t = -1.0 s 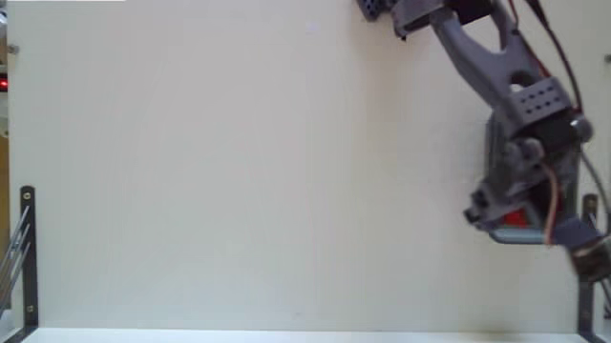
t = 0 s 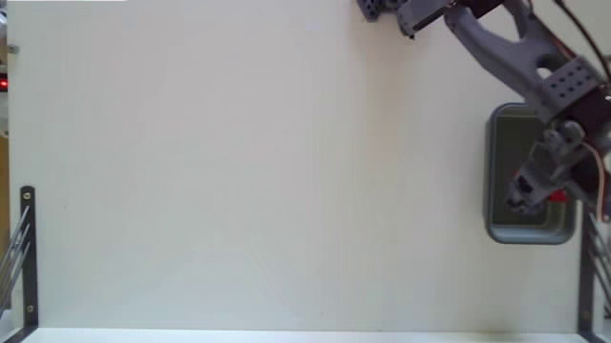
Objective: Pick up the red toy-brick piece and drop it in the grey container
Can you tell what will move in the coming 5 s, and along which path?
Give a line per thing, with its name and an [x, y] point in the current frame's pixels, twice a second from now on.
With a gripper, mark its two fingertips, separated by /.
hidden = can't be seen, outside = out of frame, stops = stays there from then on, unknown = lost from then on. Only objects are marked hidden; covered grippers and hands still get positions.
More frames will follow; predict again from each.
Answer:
red toy-brick piece: [542, 185] [545, 180] [546, 177] [546, 177] [546, 177] [546, 177] [536, 176] [520, 173] stops
gripper: [578, 196]/[558, 171] [580, 193]/[526, 126] [581, 192]/[522, 119] [581, 192]/[522, 119] [581, 192]/[522, 119] [581, 192]/[522, 119] [581, 192]/[522, 119] [581, 192]/[522, 119] [581, 192]/[522, 119] [563, 193]/[509, 117] [530, 190]/[486, 110]

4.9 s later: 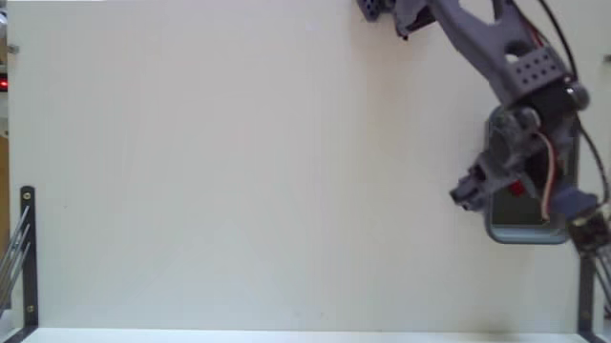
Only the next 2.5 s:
gripper: [537, 192]/[491, 113] [492, 184]/[461, 101] [451, 168]/[436, 86] [425, 154]/[421, 75] [419, 148]/[418, 71] [418, 148]/[417, 71]

